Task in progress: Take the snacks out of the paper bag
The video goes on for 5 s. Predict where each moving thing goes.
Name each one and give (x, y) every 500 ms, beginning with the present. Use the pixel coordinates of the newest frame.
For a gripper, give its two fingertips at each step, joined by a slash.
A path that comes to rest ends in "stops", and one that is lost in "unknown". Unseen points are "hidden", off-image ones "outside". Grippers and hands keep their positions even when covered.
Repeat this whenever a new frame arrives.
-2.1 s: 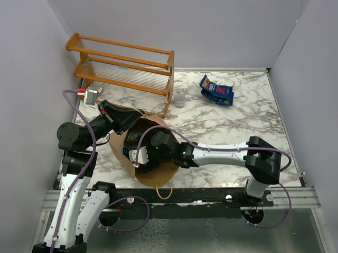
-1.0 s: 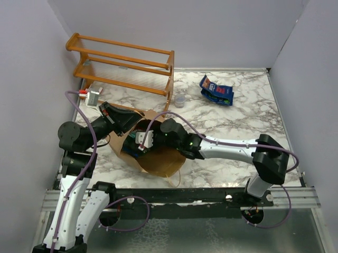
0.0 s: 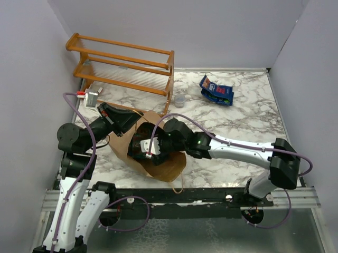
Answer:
brown paper bag: (147, 145) (144, 142) (142, 140) (142, 141) (143, 141) (143, 142) (144, 141) (144, 141) (144, 142) (143, 140) (142, 137)
robot's left gripper: (142, 111)/(142, 111) (142, 111)/(142, 111) (135, 106)/(135, 106) (135, 108)/(135, 108) (138, 111)/(138, 111) (139, 112)/(139, 112) (137, 112)/(137, 112) (139, 112)/(139, 112) (141, 115)/(141, 115) stops
robot's right gripper: (152, 155)/(149, 135) (151, 157)/(146, 137) (154, 155)/(153, 134) (147, 148)/(153, 138) (151, 145)/(155, 142) (147, 144)/(154, 141) (150, 150)/(159, 140) (141, 148)/(149, 138) (137, 152)/(151, 138) (133, 148)/(146, 134) (140, 138)/(143, 135)

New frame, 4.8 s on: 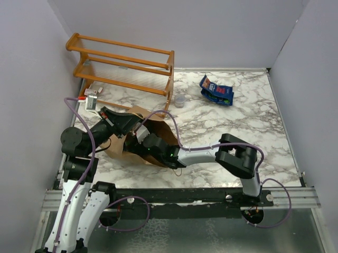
teal snack packet: hidden hidden (144, 137) (150, 131) (161, 136) (192, 114) (215, 104) (222, 117) (222, 126) stops
robot's left gripper: (142, 114)/(142, 114) (142, 116)/(142, 116) (138, 113)/(138, 113) (137, 112)/(137, 112) (134, 111)/(134, 111) (133, 111)/(133, 111) (134, 110)/(134, 110) (135, 111)/(135, 111) (144, 128)/(144, 128) (145, 133)/(145, 133) (142, 127)/(142, 127)
robot's right gripper: (136, 144)/(144, 134) (141, 136)/(141, 135) (148, 138)/(148, 137) (153, 132)/(154, 131) (170, 138)/(170, 137) (199, 121)/(199, 120) (210, 102)/(211, 102) (220, 121)/(222, 121) (198, 114)/(214, 110) (175, 164)/(177, 145) (159, 157)/(161, 152)

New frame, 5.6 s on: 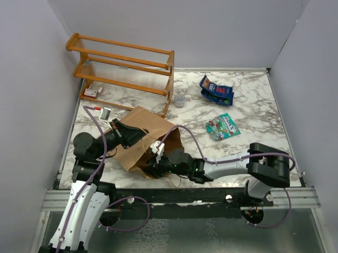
brown paper bag: (147, 143) (146, 142) (145, 141) (145, 141) (145, 141) (145, 141) (144, 141) (143, 139) stops
green snack packet: hidden (139, 143) (137, 145) hidden hidden hidden hidden hidden (154, 139) (175, 131) (202, 125)
robot's left gripper: (148, 130)/(148, 130) (147, 130)/(147, 130) (146, 125)/(146, 125) (146, 126)/(146, 126) (146, 126)/(146, 126) (146, 125)/(146, 125) (146, 126)/(146, 126) (143, 122)/(143, 122) (139, 117)/(139, 117) stops
robot's right gripper: (143, 169)/(146, 163) (150, 165)/(155, 148) (144, 148)/(144, 140) (145, 149)/(143, 140) (141, 144)/(137, 132) (138, 140)/(135, 130) (138, 131)/(138, 131) (146, 133)/(146, 132) (159, 140)/(159, 139) (178, 133)/(178, 132) (212, 101)/(213, 100)

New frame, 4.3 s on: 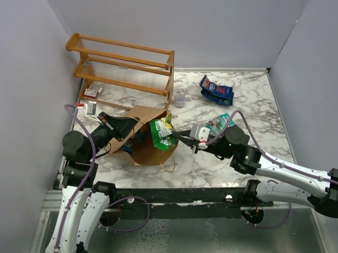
brown paper bag: (142, 137) (143, 137) (144, 137) (145, 139) (146, 141) (146, 142) (146, 143) (145, 143) (145, 145) (144, 146) (144, 148)
green snack packet: (163, 133) (190, 128) (217, 123) (222, 124) stops
robot's left gripper: (138, 117)/(138, 117) (139, 117)/(139, 117) (139, 117)/(139, 117) (141, 117)/(141, 117) (144, 121)/(144, 121) (146, 125)/(146, 125) (146, 125)/(146, 125) (147, 129)/(147, 129) (148, 143)/(148, 143) (148, 139)/(148, 139) (146, 136)/(146, 136)
robot's right gripper: (170, 133)/(170, 132) (211, 106)/(212, 105) (216, 110)/(217, 110) (226, 121)/(227, 121) (216, 119)/(228, 119) (205, 107)/(221, 105) (182, 129)/(189, 117) (156, 165)/(157, 158) (144, 180)/(145, 177) (146, 163)/(149, 158) (142, 160)/(144, 154)

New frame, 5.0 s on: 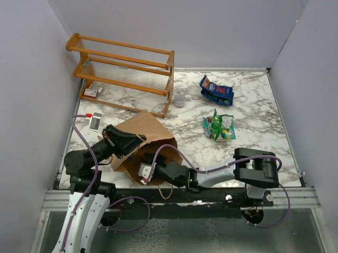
brown paper bag: (144, 148) (143, 150) (140, 150) (137, 153) (135, 153) (133, 153) (135, 149) (137, 146) (142, 143) (150, 142) (158, 140)
robot's left gripper: (146, 136)/(146, 136) (145, 136)/(145, 136) (145, 137)/(145, 137) (145, 137)/(145, 137) (143, 133)/(143, 133) (143, 122)/(143, 122) (143, 115)/(143, 115) (144, 111)/(144, 111) (147, 107)/(147, 107) (165, 93)/(165, 93) (171, 118)/(171, 118)
robot's right gripper: (142, 160)/(144, 153) (146, 157)/(146, 148) (140, 154)/(140, 142) (135, 150)/(135, 138) (137, 152)/(139, 140) (141, 154)/(145, 142) (138, 156)/(144, 148) (130, 158)/(136, 152) (127, 154)/(133, 148) (136, 137)/(142, 133) (142, 146)/(152, 139)

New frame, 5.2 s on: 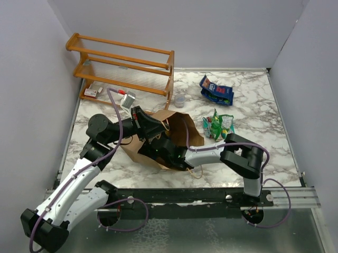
brown paper bag: (162, 140) (160, 141) (159, 142) (164, 146) (159, 141) (154, 138) (153, 140) (155, 144) (148, 139) (144, 137) (143, 137)
robot's left gripper: (169, 125)/(169, 125) (173, 115)/(173, 115) (168, 121)/(168, 121) (164, 123)/(164, 123) (158, 114)/(158, 114) (142, 93)/(142, 93) (165, 110)/(165, 110) (172, 109)/(172, 109) (168, 113)/(168, 113) (157, 134)/(157, 134) (155, 135)/(155, 135)
robot's right gripper: (142, 148)/(155, 138) (137, 146)/(147, 137) (143, 141)/(144, 141) (152, 142)/(152, 141) (152, 141)/(152, 140) (131, 133)/(133, 130) (140, 152)/(148, 140) (138, 164)/(145, 153) (115, 143)/(124, 134) (129, 147)/(140, 134) (130, 144)/(141, 128)

